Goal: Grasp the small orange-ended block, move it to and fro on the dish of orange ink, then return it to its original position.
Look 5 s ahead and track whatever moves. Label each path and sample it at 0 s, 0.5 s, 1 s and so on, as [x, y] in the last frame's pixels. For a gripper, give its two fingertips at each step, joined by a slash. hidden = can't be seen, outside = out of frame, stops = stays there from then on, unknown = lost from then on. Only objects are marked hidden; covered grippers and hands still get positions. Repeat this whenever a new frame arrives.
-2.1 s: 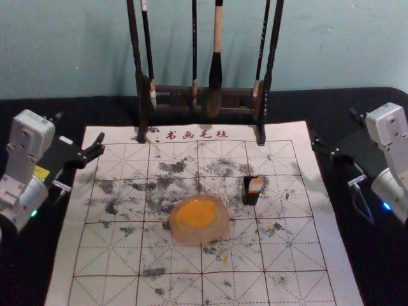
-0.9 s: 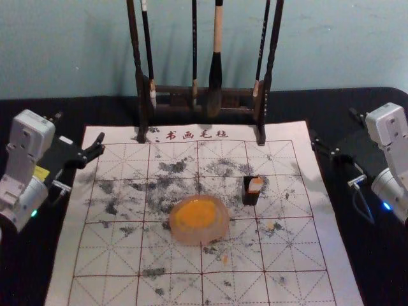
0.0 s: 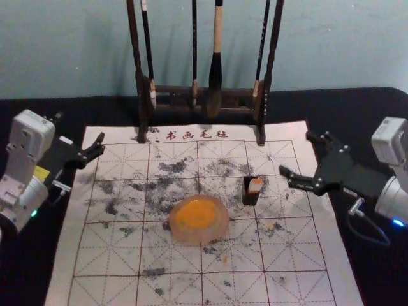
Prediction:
small orange ink stick: [253, 189] [253, 189] [253, 189] [253, 189] [253, 189] [253, 189] [253, 189] [254, 188] [255, 183] [258, 177] [252, 164]
robot's right gripper: [281, 166]/[306, 133] [262, 197]/[275, 155] [254, 194]/[263, 154] [251, 192]/[257, 154] [247, 195]/[252, 158] [248, 198]/[252, 159] [248, 196]/[251, 160] [248, 187]/[250, 168] [251, 180]/[251, 174] [249, 174]/[250, 168] [255, 159]/[256, 153]

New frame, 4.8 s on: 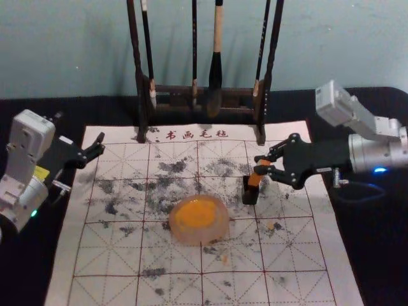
small orange ink stick: [259, 173] [243, 152] [209, 158] [199, 180] [202, 191] [202, 196] [204, 200] [208, 205] [211, 210] [206, 211] [194, 209]
robot's right gripper: [255, 167]/[255, 160] [238, 145]/[239, 139] [205, 151]/[206, 145] [193, 174]/[193, 168] [198, 188]/[198, 182] [196, 191]/[195, 185] [197, 191]/[196, 185] [202, 192]/[202, 185] [209, 202]/[208, 196] [199, 210]/[198, 204] [189, 206]/[187, 200]

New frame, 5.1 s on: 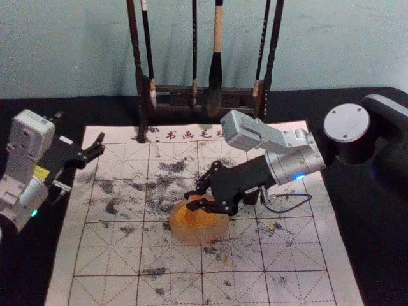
small orange ink stick: [192, 208] [194, 200] [203, 199] [210, 206] [203, 215] [192, 214] [187, 206] [190, 199] [197, 198] [203, 201] [209, 204]
robot's right gripper: [187, 204]/[186, 198] [187, 194]/[186, 188] [198, 192]/[197, 186] [206, 201]/[205, 195] [199, 212]/[198, 206] [186, 210]/[184, 204] [179, 201]/[178, 195] [184, 193]/[183, 187] [193, 191]/[192, 185] [201, 193]/[200, 186] [205, 200]/[204, 193]

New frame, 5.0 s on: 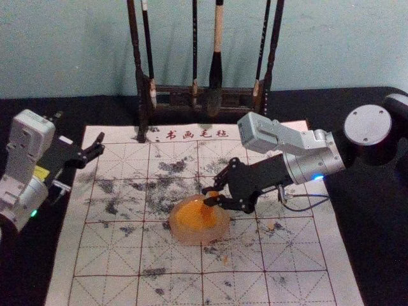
small orange ink stick: [209, 204] [208, 212] [196, 213] [190, 208] [193, 203] [199, 198] [201, 193] [207, 183] [224, 173] [249, 172] [261, 177]
robot's right gripper: [205, 200]/[204, 193] [202, 209]/[201, 203] [192, 209]/[191, 203] [185, 205]/[184, 199] [188, 198]/[187, 192] [194, 194]/[193, 188] [196, 191]/[195, 185] [197, 180]/[196, 173] [220, 170]/[219, 163] [250, 170]/[249, 163] [256, 174]/[256, 167]

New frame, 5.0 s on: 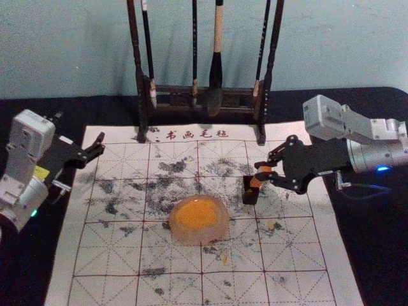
small orange ink stick: [261, 177] [259, 176] [256, 177] [255, 184] [254, 188] [253, 190] stops
robot's right gripper: [256, 174]/[256, 167] [254, 173]/[254, 166] [251, 174]/[251, 167] [249, 182]/[249, 176] [250, 184]/[250, 178] [250, 185]/[250, 177] [249, 195]/[248, 169] [250, 202]/[248, 161] [243, 148]/[257, 109] [272, 136]/[304, 110] [276, 144]/[309, 121]

